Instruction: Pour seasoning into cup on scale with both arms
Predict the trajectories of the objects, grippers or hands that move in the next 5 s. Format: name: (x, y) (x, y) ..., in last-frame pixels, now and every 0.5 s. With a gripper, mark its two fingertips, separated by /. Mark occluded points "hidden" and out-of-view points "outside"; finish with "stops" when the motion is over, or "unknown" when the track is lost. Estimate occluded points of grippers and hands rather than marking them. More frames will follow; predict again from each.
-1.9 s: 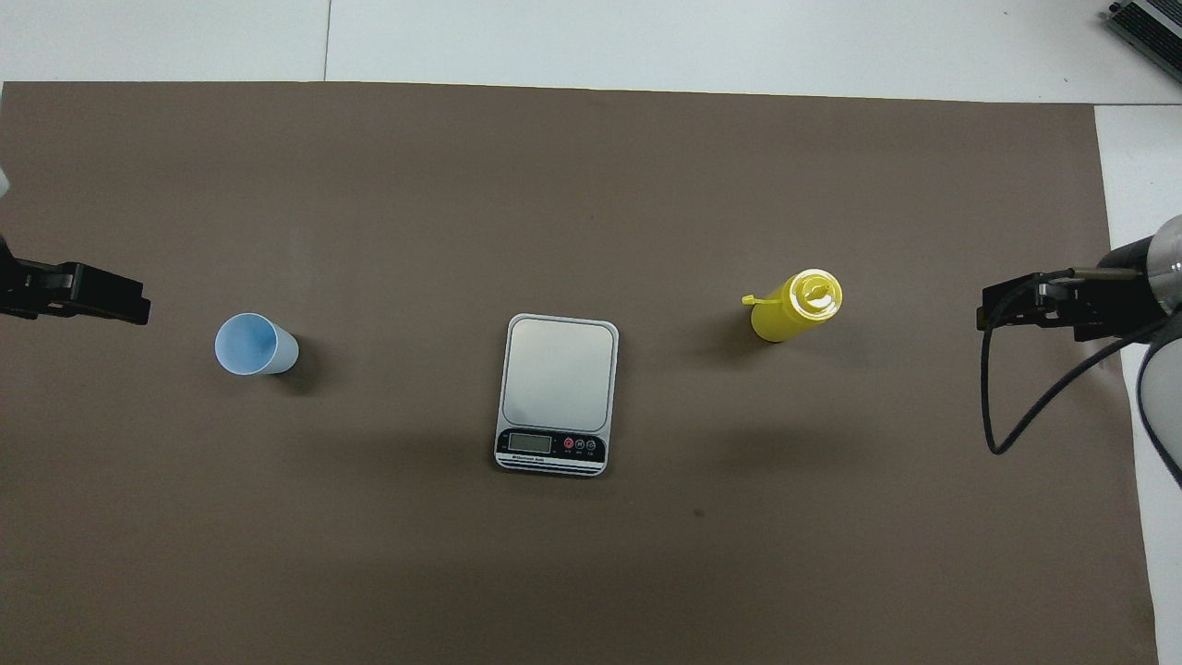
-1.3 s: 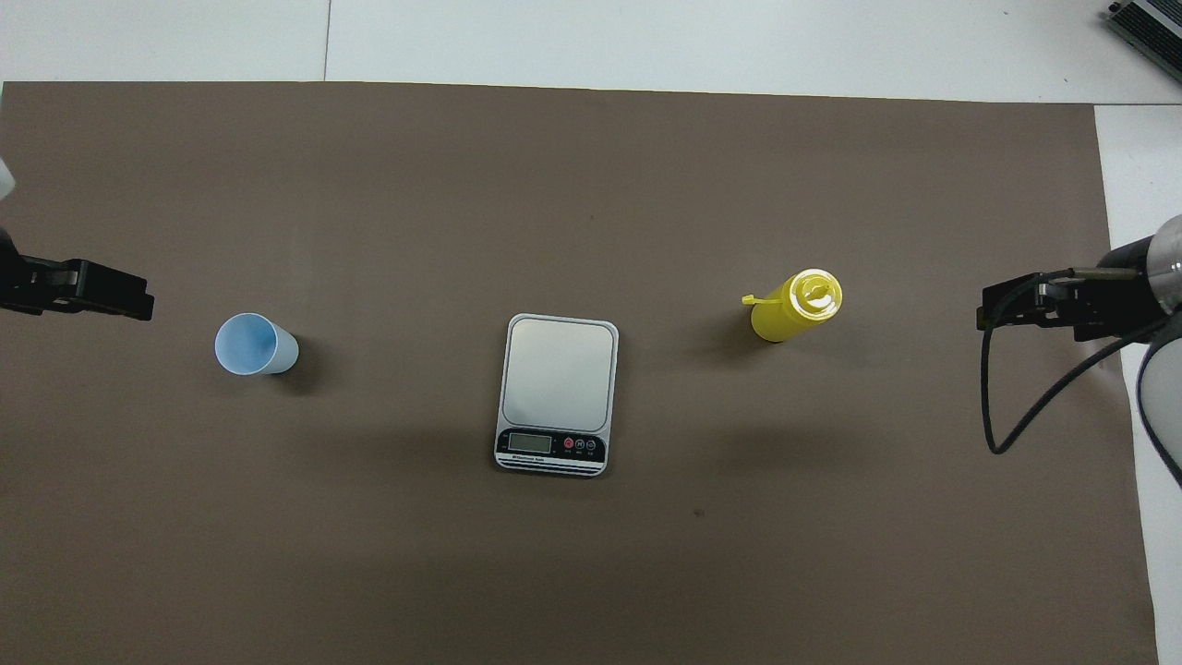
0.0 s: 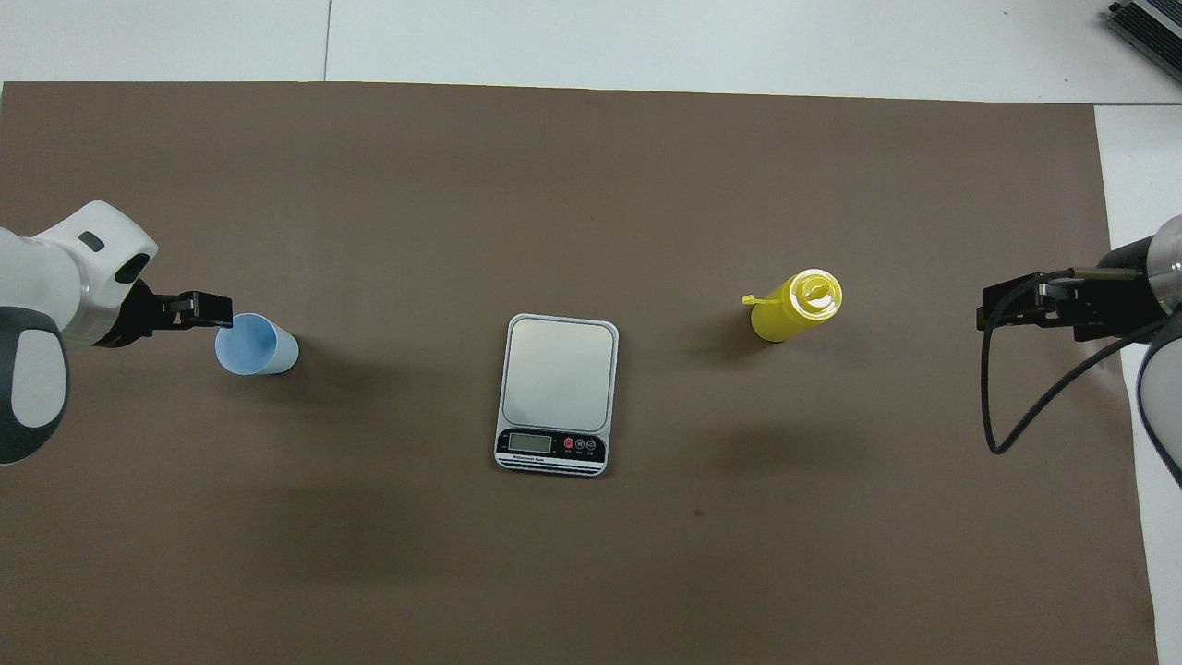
blue cup: (257, 345) (257, 345) (257, 345) (256, 338) (256, 294) (354, 285) (477, 313) (538, 340) (554, 350) stops
robot's left gripper: (221, 315)/(146, 324) (244, 331)/(174, 343) (251, 338)/(191, 356) (239, 344)/(226, 348) (215, 301)/(211, 302) (324, 274)/(321, 275) (462, 320)/(458, 320) (516, 343)/(512, 343) (530, 350)/(526, 350) (541, 346)/(514, 350) (490, 308)/(414, 319)

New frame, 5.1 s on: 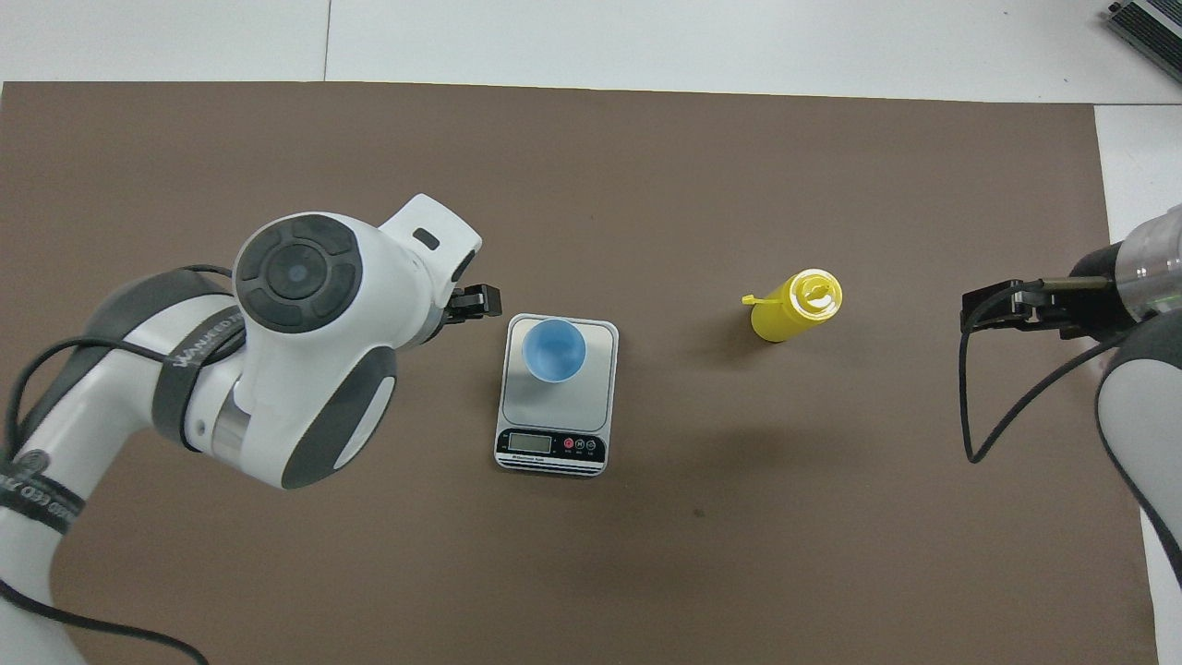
yellow squeeze bottle: (796, 307) (796, 307) (796, 307) (796, 307) (796, 307) (796, 307) (793, 306) (788, 304) (771, 297) (743, 288) (725, 290)
robot's left gripper: (474, 305)/(397, 316) (321, 295)/(235, 295) (175, 299)/(83, 295) (108, 278)/(3, 275) (117, 293)/(12, 289) (137, 305)/(36, 301) (149, 307)/(49, 302) (146, 307)/(46, 302) (144, 307)/(44, 302) (131, 308)/(30, 305) (133, 310)/(33, 308)
robot's right gripper: (1063, 326)/(969, 320) (1064, 325)/(970, 320) (1041, 314)/(960, 337) (982, 293)/(934, 340) (917, 275)/(895, 334) (884, 289)/(866, 349) (826, 287)/(805, 345) (792, 276)/(767, 332) (766, 278)/(747, 316) (728, 264)/(707, 302) (718, 271)/(704, 306)

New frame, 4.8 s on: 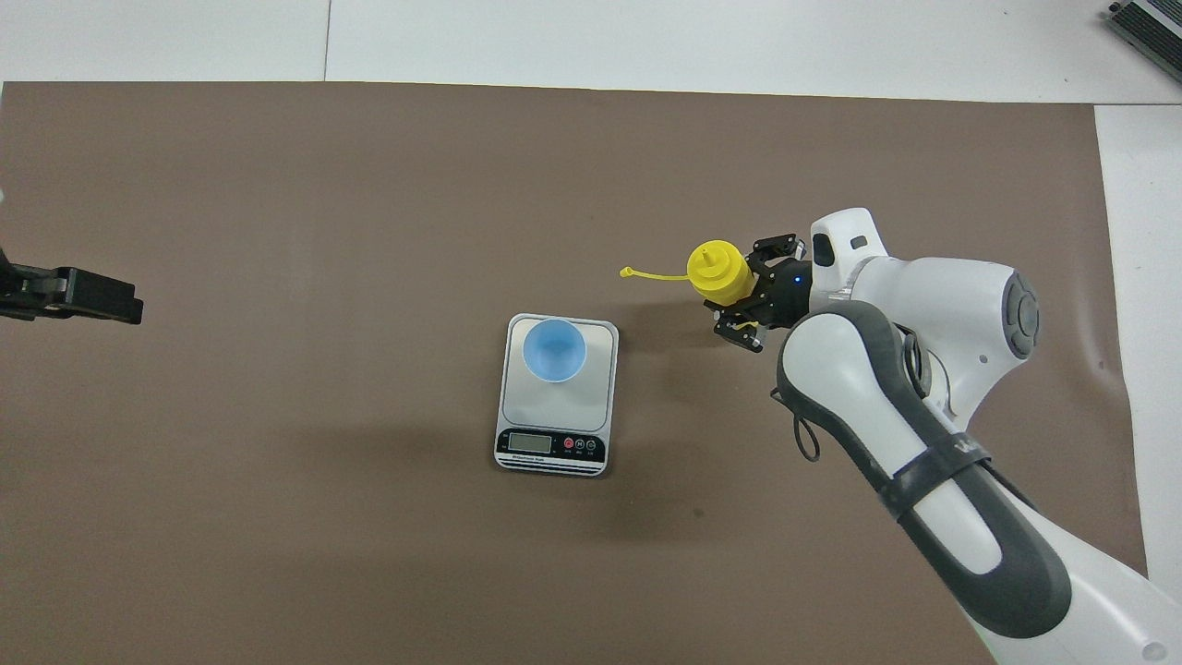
yellow squeeze bottle: (730, 284) (721, 296) (713, 296) (704, 281) (690, 266) (661, 255) (658, 251) (652, 266) (663, 259) (706, 225) (743, 248)
robot's right gripper: (724, 269)/(708, 304) (720, 275)/(712, 313) (725, 269)/(724, 310) (697, 262)/(705, 300) (678, 246)/(691, 285) (639, 238)/(657, 276) (635, 230)/(657, 266) (628, 247)/(652, 281) (631, 241)/(654, 275) (685, 198)/(699, 239) (729, 220)/(727, 264)

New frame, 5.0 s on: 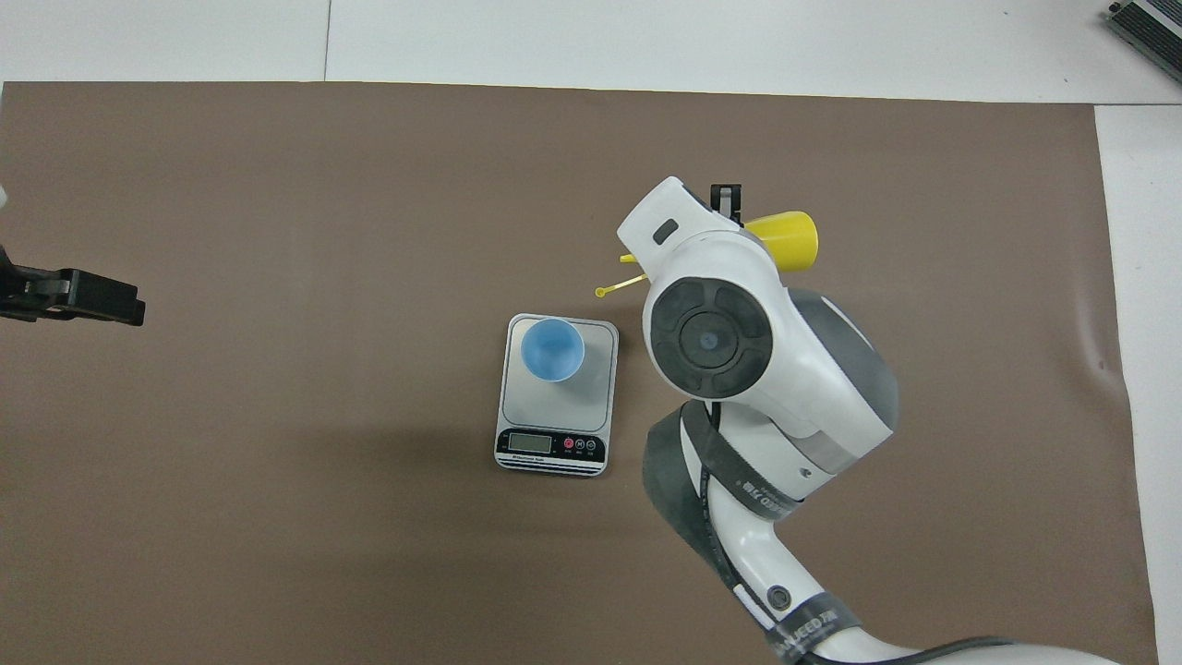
yellow squeeze bottle: (741, 248) (815, 263) (845, 271) (843, 290) (815, 301) (798, 309) (799, 315) stops
robot's left gripper: (129, 311)/(28, 308) (167, 326)/(66, 323) (151, 320)/(48, 319) stops
robot's right gripper: (727, 218)/(725, 262) (814, 250)/(806, 293) (836, 256)/(825, 294) (832, 273)/(822, 309) (801, 284)/(791, 318) (781, 292)/(771, 324) (797, 277)/(777, 335) (816, 293)/(805, 359) (876, 283)/(873, 355) (909, 237)/(897, 315) (937, 210)/(901, 287)

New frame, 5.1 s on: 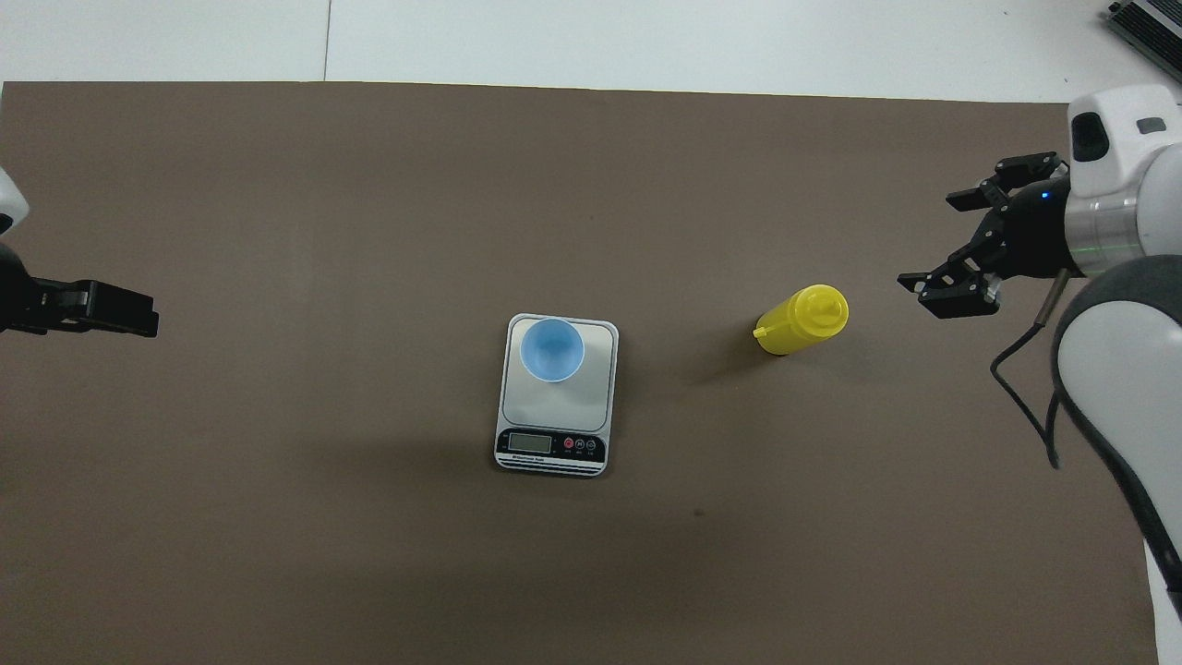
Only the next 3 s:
robot's right gripper: (953, 204)/(907, 278) (990, 245)/(909, 283) (1020, 289)/(926, 296) (1045, 310)/(948, 317) (1050, 320)/(952, 316) (1060, 333)/(960, 325) (1062, 337)/(964, 331)

